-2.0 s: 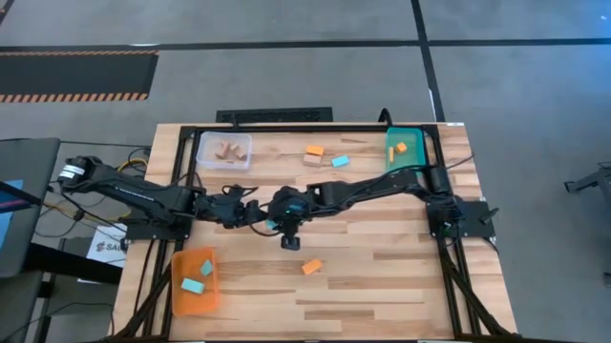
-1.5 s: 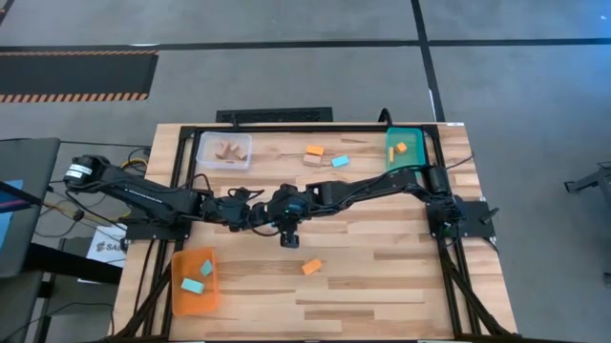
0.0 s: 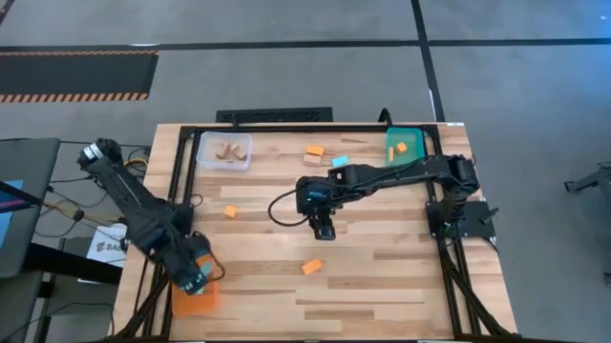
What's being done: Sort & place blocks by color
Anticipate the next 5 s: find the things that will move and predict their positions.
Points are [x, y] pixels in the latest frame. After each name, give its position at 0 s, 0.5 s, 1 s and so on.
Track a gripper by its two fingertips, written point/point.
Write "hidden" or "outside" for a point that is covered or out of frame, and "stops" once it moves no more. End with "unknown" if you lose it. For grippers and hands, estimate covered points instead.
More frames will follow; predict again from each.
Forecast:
orange rectangular block: [314, 150] [314, 150] [314, 150] [314, 150] [314, 150] [313, 150] [307, 151] [304, 154] hidden [302, 154] [302, 154]
plain wooden block: [312, 159] [312, 159] [312, 159] [312, 159] [312, 159] [312, 159] [311, 161] [308, 166] [306, 171] stops
robot's left gripper: [197, 273]/[198, 274] [183, 263]/[190, 272] [216, 231]/[224, 246] [255, 201]/[262, 212] [271, 198]/[274, 206] [271, 198]/[274, 205] [271, 196]/[274, 203] [271, 195]/[274, 202] [268, 198]/[270, 205] [257, 195]/[259, 203] [256, 203]/[257, 211]
robot's right gripper: [310, 226]/[309, 211] [313, 217]/[313, 202] [317, 181]/[320, 168] [316, 153]/[320, 142] [315, 150]/[319, 140] [324, 159]/[327, 150] [314, 162]/[316, 153] [310, 160]/[311, 151] [313, 205]/[313, 197] [309, 257]/[306, 246] [311, 274]/[305, 258]

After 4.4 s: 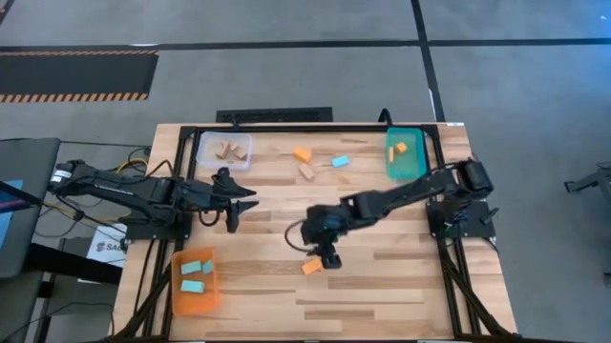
orange rectangular block: [311, 267] [311, 268] [314, 260] [319, 241] hidden [402, 151] [402, 154] [402, 160] stops
robot's left gripper: [256, 193]/[259, 201] [256, 202]/[257, 210] [255, 206]/[256, 214] [255, 207]/[256, 215] [256, 205]/[257, 213] [255, 191]/[258, 197] [256, 174]/[259, 179] [255, 178]/[259, 183] [240, 187]/[245, 190] [223, 194]/[230, 195] [223, 201]/[235, 204]
robot's right gripper: [307, 254]/[304, 243] [311, 273]/[304, 257] [315, 278]/[308, 262] [314, 260]/[313, 253] [348, 187]/[350, 181] [398, 145]/[404, 143] [401, 151]/[411, 148] [398, 156]/[412, 151] [385, 151]/[399, 146] [371, 157]/[383, 150] [365, 160]/[377, 152]

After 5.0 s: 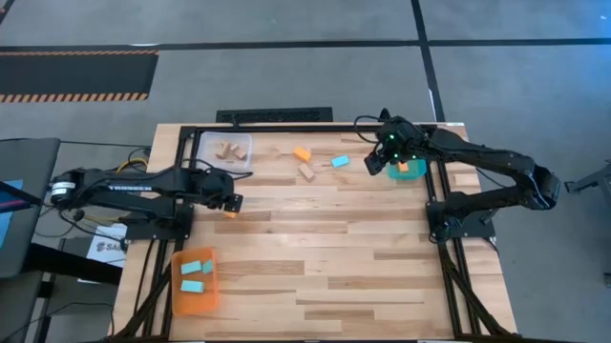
orange cube: [230, 212] hidden hidden hidden [279, 164] [280, 165] [280, 171] [280, 171] [305, 173] hidden [407, 145]
robot's left gripper: [224, 200]/[235, 203] [225, 208]/[238, 212] [228, 210]/[235, 213] [250, 204]/[254, 206] [279, 171]/[280, 171] [279, 164]/[278, 164] [280, 169]/[279, 169] [280, 171]/[279, 171] [275, 164]/[277, 167] [265, 167]/[270, 171] [265, 170]/[271, 174]
robot's right gripper: [365, 160]/[377, 152] [365, 160]/[377, 152] [366, 161]/[377, 152] [351, 168]/[358, 157] [323, 175]/[322, 155] [295, 186]/[293, 165] [278, 185]/[276, 163] [275, 180]/[275, 163] [298, 179]/[298, 170] [384, 160]/[387, 153] [405, 151]/[410, 146]

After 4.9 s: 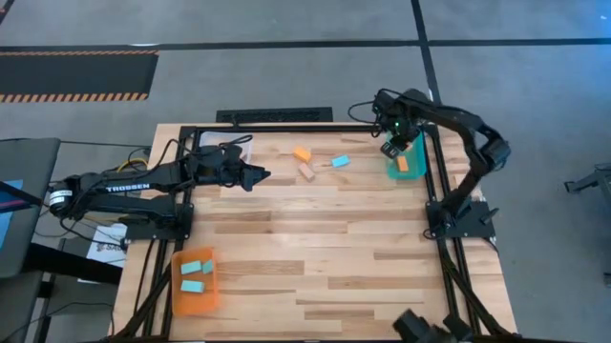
robot's left gripper: [265, 169]/[270, 173] [264, 173]/[270, 176] [264, 174]/[269, 176] [264, 174]/[269, 176] [262, 175]/[268, 180] [262, 174]/[268, 180] [262, 177]/[267, 183] [261, 179]/[266, 185] [261, 178]/[266, 185] [261, 180]/[266, 187] [276, 176]/[282, 179]
robot's right gripper: [404, 149]/[409, 144] [404, 148]/[410, 144] [402, 144]/[409, 141] [397, 143]/[410, 138] [376, 129]/[389, 123] [316, 151]/[327, 145] [301, 180]/[311, 173] [302, 175]/[312, 167] [303, 169]/[315, 164] [306, 169]/[315, 165] [342, 158]/[351, 153]

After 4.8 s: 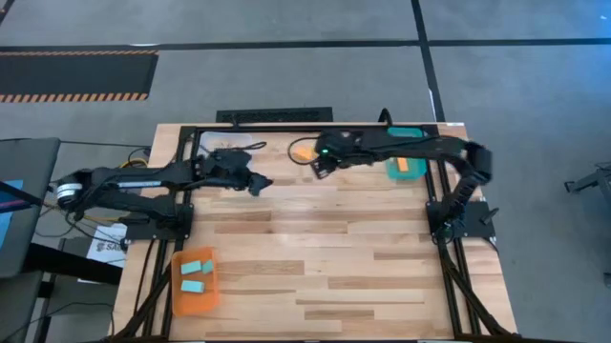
plain wooden block: [306, 171] [306, 171] [306, 171] [306, 171] [306, 171] [306, 171] [306, 171] hidden hidden [266, 138] [243, 144]
robot's left gripper: [265, 178]/[271, 182] [296, 165]/[304, 167] [308, 164]/[318, 167] [306, 161]/[316, 162] [308, 166]/[317, 169] [305, 145]/[317, 150] [297, 150]/[316, 155] [298, 172]/[316, 176] [302, 170]/[310, 172] [281, 139]/[287, 141] [231, 128]/[237, 130]
robot's right gripper: [321, 162]/[330, 158] [356, 149]/[364, 143] [366, 151]/[372, 142] [365, 148]/[370, 139] [363, 145]/[369, 137] [362, 145]/[369, 138] [361, 150]/[368, 142] stops

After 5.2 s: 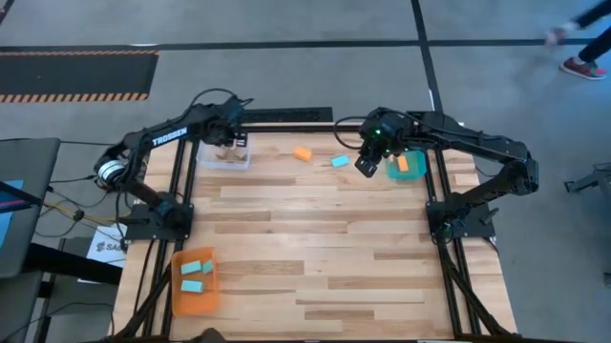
orange rectangular block: [303, 153] [303, 153] [303, 153] [303, 153] [303, 153] [303, 153] [303, 153] [314, 147] [320, 154] [320, 162] [318, 163]
plain wooden block: [227, 149] [214, 150] stops
robot's left gripper: [224, 138]/[229, 139] [204, 142]/[216, 143] [204, 142]/[223, 145] [266, 146]/[279, 153] [300, 149]/[299, 164] [304, 148]/[300, 161] [303, 151]/[301, 159] [305, 142]/[304, 147] [319, 161]/[316, 164] stops
robot's right gripper: [359, 154]/[364, 146] [358, 154]/[364, 146] [357, 153]/[363, 146] [357, 154]/[364, 146] [358, 158]/[365, 150] [366, 167]/[373, 160] [365, 166]/[372, 160] [377, 157]/[384, 152] [345, 145]/[346, 138] [331, 170]/[328, 150] [320, 174]/[315, 153]

